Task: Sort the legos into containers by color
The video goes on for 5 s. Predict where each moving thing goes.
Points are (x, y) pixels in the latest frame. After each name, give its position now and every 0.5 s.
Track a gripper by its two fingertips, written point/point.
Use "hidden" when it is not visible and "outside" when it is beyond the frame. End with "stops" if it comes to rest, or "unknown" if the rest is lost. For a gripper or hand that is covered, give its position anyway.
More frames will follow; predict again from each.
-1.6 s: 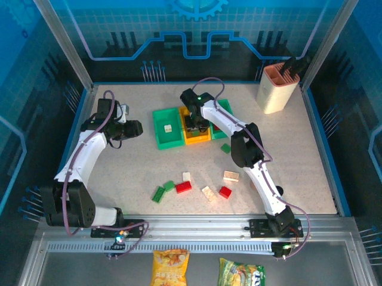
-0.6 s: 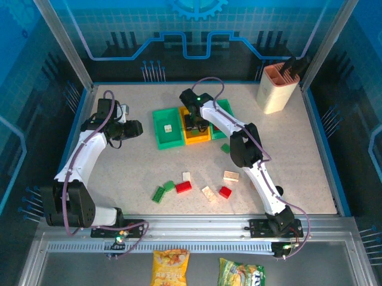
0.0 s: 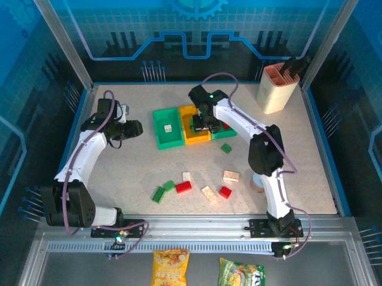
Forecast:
long white brick: (231, 176) (231, 176) (231, 176) (231, 176) (228, 172) (213, 159) (187, 147) hidden hidden hidden hidden
robot's right gripper: (199, 131)/(207, 130) (217, 154)/(227, 153) (223, 170)/(241, 172) (223, 174)/(239, 178) (224, 172)/(237, 175) (210, 158)/(223, 159) (182, 147)/(196, 147) (165, 137)/(178, 135) (160, 133)/(173, 131) stops

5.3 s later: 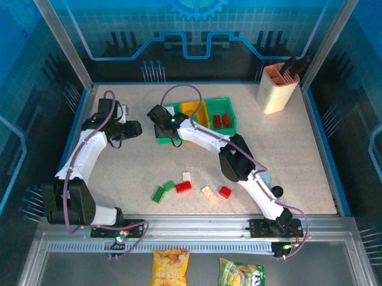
robot's right gripper: (162, 131)/(176, 129) (162, 130)/(176, 128) (163, 145)/(176, 136) (171, 170)/(170, 154) (169, 188)/(159, 175) (165, 200)/(155, 189) (162, 203)/(153, 194) (160, 201)/(154, 195) (154, 192)/(149, 186) (170, 173)/(166, 167) (188, 154)/(189, 148)

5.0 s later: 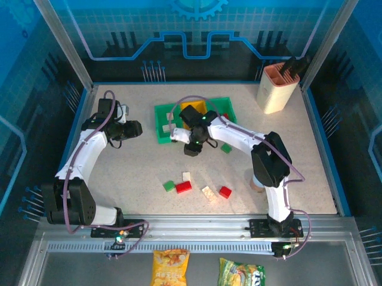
long green brick: hidden (199, 129) (196, 121) (191, 116) (189, 117) stops
robot's left gripper: (129, 133)/(139, 130) (129, 133)/(139, 130) (129, 133)/(139, 130) (129, 133)/(139, 130) (129, 133)/(139, 130) (130, 133)/(140, 130) (137, 131)/(146, 128) (146, 126)/(154, 125) (160, 137)/(167, 143) (162, 141)/(169, 154) (162, 141)/(169, 154)
robot's right gripper: (188, 153)/(190, 147) (194, 133)/(199, 131) (194, 117)/(199, 117) (186, 112)/(192, 112) (186, 113)/(194, 114) (189, 114)/(197, 114) (201, 121)/(210, 120) (218, 136)/(227, 135) (226, 149)/(236, 148) (221, 149)/(231, 145) (222, 151)/(229, 147)

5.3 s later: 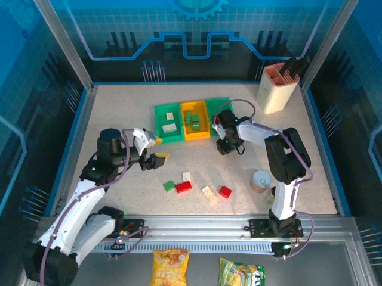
robot's left gripper: (162, 141)/(169, 154) (162, 141)/(169, 154) (162, 141)/(169, 154) (162, 141)/(168, 154) (162, 141)/(169, 154) (162, 141)/(169, 154) (162, 141)/(169, 154) (162, 141)/(169, 153) (159, 139)/(168, 152) (156, 139)/(165, 152) (153, 139)/(163, 152)
robot's right gripper: (223, 151)/(228, 148) (222, 151)/(226, 148) (208, 146)/(213, 144) (197, 127)/(202, 126) (191, 114)/(196, 114) (191, 111)/(198, 110) (191, 109)/(199, 108) (193, 110)/(201, 109) (192, 130)/(200, 127) (188, 157)/(191, 148) (184, 183)/(181, 172)

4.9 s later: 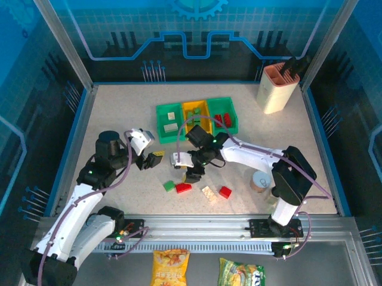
long red brick: (183, 187) (183, 187) (183, 187) (184, 189) (182, 188) (188, 164) hidden (223, 118) (222, 116) (221, 114) (221, 113)
robot's right gripper: (184, 180)/(182, 168) (184, 193)/(181, 182) (185, 194)/(182, 185) (185, 194)/(183, 187) (183, 191)/(181, 185) (187, 167)/(188, 162) (210, 138)/(214, 136) (220, 117)/(225, 117) (216, 107)/(222, 107) (216, 111)/(224, 111) (217, 109)/(225, 108)

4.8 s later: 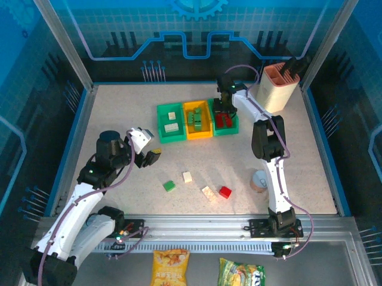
long white brick: (209, 194) (209, 194) (209, 194) (209, 194) (209, 194) (209, 194) (209, 194) (207, 192) (199, 175) (186, 147) (177, 128)
robot's right gripper: (217, 112)/(225, 112) (216, 110)/(225, 109) (219, 128)/(228, 126) (208, 148)/(216, 145) (201, 173)/(210, 168) (200, 190)/(210, 184) (204, 196)/(212, 191) (206, 196)/(212, 192) (197, 181)/(203, 178) (186, 149)/(193, 147) (169, 124)/(175, 123)

